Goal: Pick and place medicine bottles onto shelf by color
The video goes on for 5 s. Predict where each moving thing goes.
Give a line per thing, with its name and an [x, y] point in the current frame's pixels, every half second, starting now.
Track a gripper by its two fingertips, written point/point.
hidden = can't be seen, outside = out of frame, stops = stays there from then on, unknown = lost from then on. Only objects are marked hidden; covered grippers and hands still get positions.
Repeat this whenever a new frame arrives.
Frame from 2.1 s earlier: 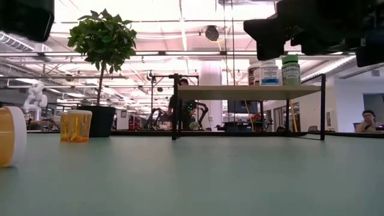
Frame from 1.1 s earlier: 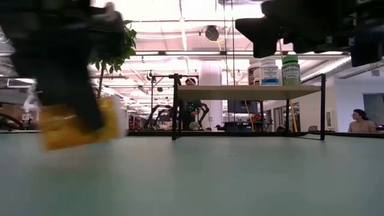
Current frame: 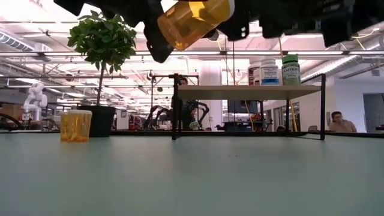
amber pill bottle with white cap: [197, 17] [201, 14] [204, 13] [205, 15] [206, 30] [214, 40] [225, 46] [233, 71] [232, 76] [232, 79] [232, 81]
large white bottle with dark red label: [258, 72] [258, 72] [258, 72] [258, 72] [258, 72] [258, 72] [258, 72] [260, 72] [260, 72] [264, 72] [268, 72]
robot's left gripper: [216, 30]/outside [217, 27]/outside [219, 28]/outside [221, 28]/outside [207, 66]/[211, 32] [196, 106]/[207, 87] [221, 151]/[238, 140] [222, 151]/[238, 141] [222, 152]/[237, 142] stops
robot's right gripper: outside/[201, 13] outside outside/[201, 1] outside/[202, 10] [223, 43]/[205, 53] [239, 36]/[233, 44] [226, 36]/[230, 38] [235, 75]/[239, 76] [234, 75]/[237, 75] [234, 79]/[237, 79] [233, 80]/[236, 81]

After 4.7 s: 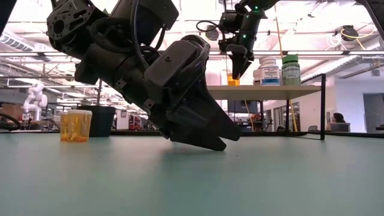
robot's left gripper: [221, 154]/[236, 144] [221, 155]/[235, 146] [219, 157]/[231, 151] [223, 154]/[231, 148] [216, 160]/[222, 159] [216, 160]/[222, 160] [218, 158]/[225, 157] [220, 147]/[232, 142] [173, 85]/[188, 79] [95, 89]/[114, 92] [72, 112]/[98, 114]
robot's right gripper: [234, 80]/[238, 81] [232, 80]/[237, 81] [242, 59]/[245, 60] [269, 36]/[278, 35] [277, 67]/[287, 65] [271, 66]/[280, 66] [274, 49]/[283, 49] [262, 18]/[267, 26] [242, 15]/[240, 27] [250, 28]/[244, 43] [251, 20]/[245, 37]

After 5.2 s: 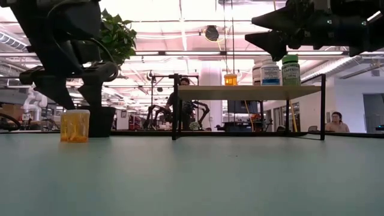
amber pill bottle with white cap: [77, 126] [80, 126] [80, 126] [80, 126] [83, 126] [83, 127] [118, 106] [135, 94] [131, 124] [136, 124] [137, 125]
robot's left gripper: [71, 112]/[98, 113] [85, 104]/[108, 105] [84, 99]/[110, 95] [56, 119]/[86, 114] [72, 134]/[100, 132] [78, 140]/[100, 139] [107, 136]/[116, 137] [149, 107]/[145, 106] [150, 147]/[137, 155] [153, 147]/[141, 153] [153, 147]/[143, 153]
robot's right gripper: [251, 21]/[245, 37] [251, 23]/[245, 39] [251, 25]/[245, 41] [251, 27]/[245, 43] [251, 25]/[245, 41] [254, 19]/[246, 37] [248, 17]/[239, 36] [190, 33]/[185, 50] [124, 85]/[132, 94] [127, 104]/[134, 109] [127, 107]/[138, 107]

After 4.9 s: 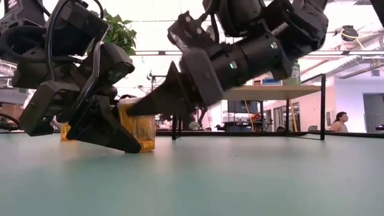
amber pill bottle with white cap: [137, 125] [137, 125] [139, 125] [148, 123] [187, 95] [226, 68] [234, 69] [235, 77] stops
robot's left gripper: [153, 147]/[143, 153] [154, 147]/[143, 153] [154, 148]/[144, 152] [151, 152]/[145, 153] [158, 138]/[165, 133] [155, 142]/[170, 135] [158, 141]/[172, 132] [158, 141]/[173, 131] [157, 146]/[172, 134] [133, 139]/[148, 128] [67, 127]/[86, 121]
robot's right gripper: [129, 110]/[139, 109] [124, 96]/[132, 99] [128, 104]/[135, 107] [141, 105]/[146, 108] [187, 47]/[189, 55] [225, 49]/[232, 50] [230, 75]/[238, 75] [228, 74]/[236, 75] [221, 66]/[231, 68] [226, 43]/[231, 51] [233, 46]/[232, 59]

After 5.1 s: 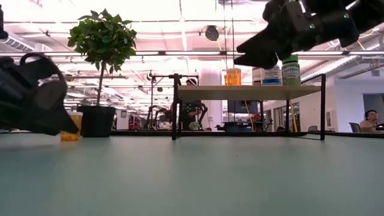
amber pill bottle with white cap: [71, 126] [76, 126] [80, 126] [83, 126] hidden hidden [88, 124] [104, 107] [133, 78] [153, 85] [156, 89]
robot's left gripper: [58, 132]/[78, 130] [52, 138]/[75, 140] [64, 138]/[83, 141] [70, 137]/[86, 140] [69, 134]/[92, 140] [75, 130]/[92, 135] [80, 128]/[92, 133] [109, 109]/[115, 115] [147, 85]/[138, 83] [166, 97]/[158, 100] [169, 99]/[160, 103]
robot's right gripper: [236, 48]/[234, 61] [240, 52]/[236, 65] [240, 51]/[236, 64] [241, 50]/[236, 63] [242, 51]/[237, 65] [243, 51]/[237, 65] [243, 51]/[237, 65] [225, 28]/[221, 45] [163, 15]/[163, 32] [144, 43]/[145, 51] [153, 64]/[149, 67]

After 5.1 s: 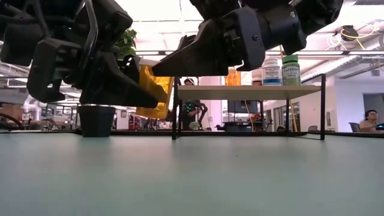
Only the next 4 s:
amber pill bottle with white cap: [156, 89] [163, 71] [206, 40] [235, 61] [235, 75] [235, 75] [235, 75] [235, 75] hidden
robot's left gripper: [169, 98]/[161, 102] [173, 98]/[166, 95] [175, 101]/[181, 94] [170, 112]/[179, 103] [169, 113]/[178, 105] [169, 114]/[178, 106] [169, 114]/[178, 106] [180, 96]/[182, 83] [249, 101]/[260, 99]
robot's right gripper: [154, 69]/[150, 71] [154, 58]/[150, 64] [202, 26]/[206, 29] [228, 54]/[235, 55] [229, 69]/[236, 69] [228, 71]/[237, 73] [227, 55]/[235, 57] [258, 38]/[250, 52] outside/[345, 59]

